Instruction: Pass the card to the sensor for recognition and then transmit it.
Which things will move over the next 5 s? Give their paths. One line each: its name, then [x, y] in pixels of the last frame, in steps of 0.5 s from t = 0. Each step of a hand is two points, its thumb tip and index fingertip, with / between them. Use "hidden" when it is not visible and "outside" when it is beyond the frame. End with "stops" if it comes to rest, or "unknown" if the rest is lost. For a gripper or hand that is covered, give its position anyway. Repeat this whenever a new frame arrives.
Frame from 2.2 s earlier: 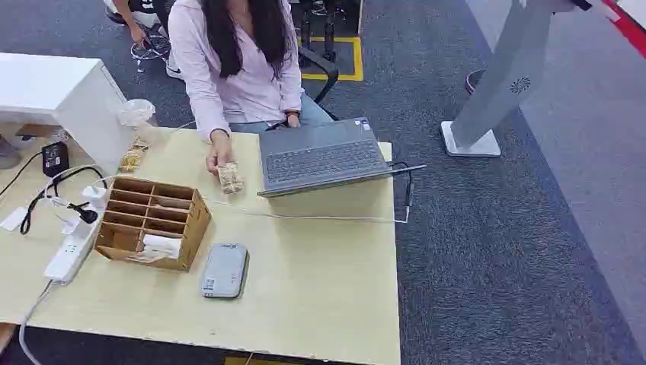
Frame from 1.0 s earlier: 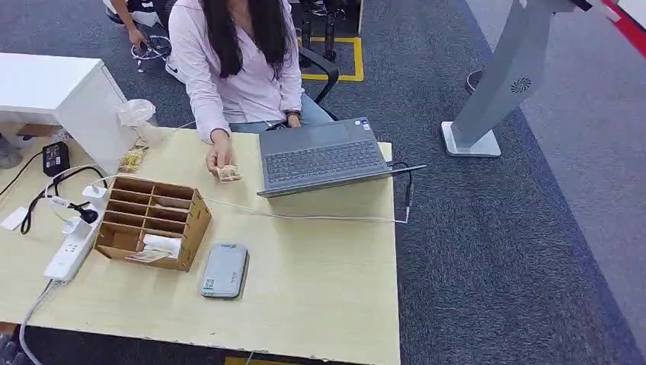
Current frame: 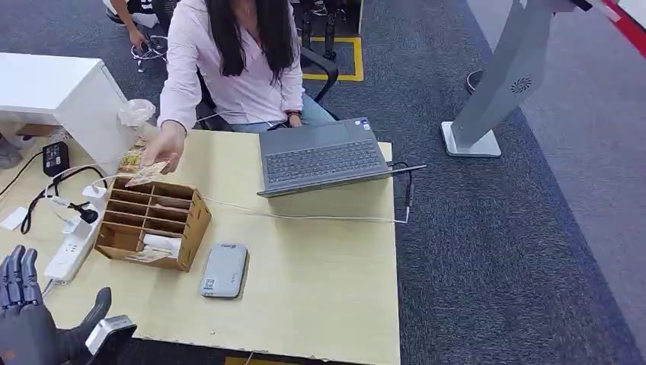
yellow patterned card: [146, 173] [97, 219] [115, 249] [115, 247] [128, 241] [123, 235] [131, 231] [151, 237] [188, 245] [207, 247] [218, 251]
robot hand: [106, 289]/[32, 250] [109, 270]/[42, 228] [120, 270]/[58, 216] [136, 242]/[82, 195] [140, 248]/[101, 201] [135, 234]/[119, 218] [132, 232]/[128, 224] [152, 238]/[149, 230] [193, 244]/[190, 236] [209, 247]/[206, 238] [219, 251]/[216, 241]
human hand on the left: [143, 166]/[139, 174] [95, 205]/[88, 203] [105, 231]/[96, 234] [105, 228]/[96, 231] [118, 221]/[108, 223] [124, 218]/[122, 218] [164, 194]/[172, 199] [225, 144]/[227, 147] [231, 161]/[225, 168] stops

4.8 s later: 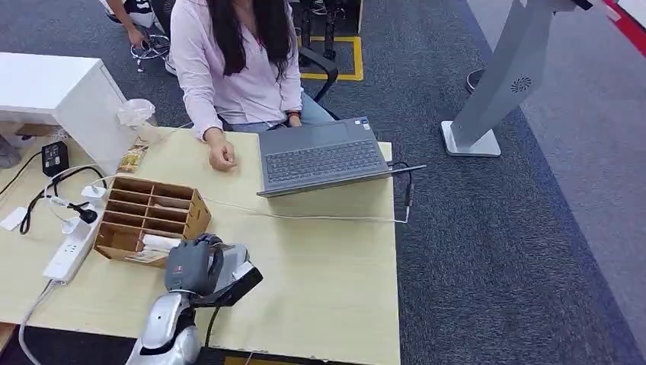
yellow patterned card: [217, 250] [219, 252] [216, 248] [162, 192] [120, 155] [132, 154] [238, 173] [246, 174] [250, 176] stops
robot hand: [218, 250]/[215, 240] [221, 252]/[218, 242] [217, 248]/[214, 238] [163, 195]/[161, 186] [114, 162]/[108, 145] [125, 171]/[109, 132] [152, 199]/[116, 143] [187, 288]/[167, 237] [183, 311]/[171, 253] [170, 299]/[154, 242] [157, 286]/[137, 231]
human hand on the left: [233, 162]/[227, 168] [234, 162]/[228, 168] [227, 159]/[223, 166] [193, 150]/[197, 164] [143, 139]/[152, 160] [131, 150]/[119, 155] [231, 165]/[228, 172] [238, 163]/[235, 172] [242, 162]/[240, 173] [242, 166]/[239, 176] [242, 168]/[239, 176]

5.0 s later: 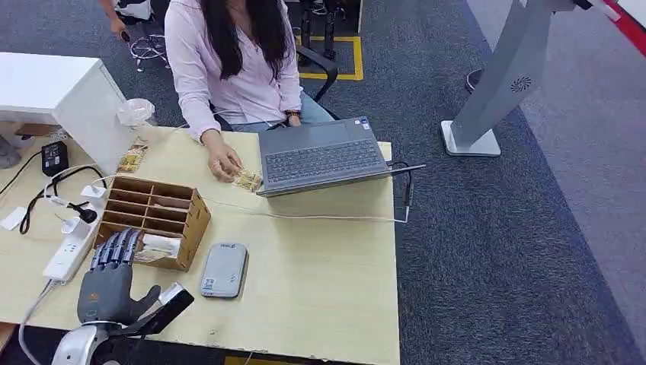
brown patterned card: [147, 256] [147, 256] [147, 256] [147, 256] [147, 256] [147, 256] [149, 253] [152, 251] [149, 239] [142, 203] [130, 156]
robot hand: [157, 286]/[137, 231] [158, 284]/[141, 228] [157, 283]/[139, 227] [155, 279]/[136, 224] [153, 274]/[132, 220] [154, 270]/[135, 216] [151, 259]/[143, 230] [149, 251]/[147, 240] [143, 238]/[139, 227] [135, 200]/[129, 190] [125, 157]/[118, 144]
human hand on the left: [242, 168]/[239, 176] [242, 169]/[239, 177] [242, 170]/[239, 178] [242, 170]/[239, 179] [242, 170]/[239, 179] [242, 170]/[239, 179] [242, 170]/[239, 179] [242, 170]/[239, 179] [242, 170]/[239, 179] [207, 162]/[211, 181] [142, 143]/[151, 172]

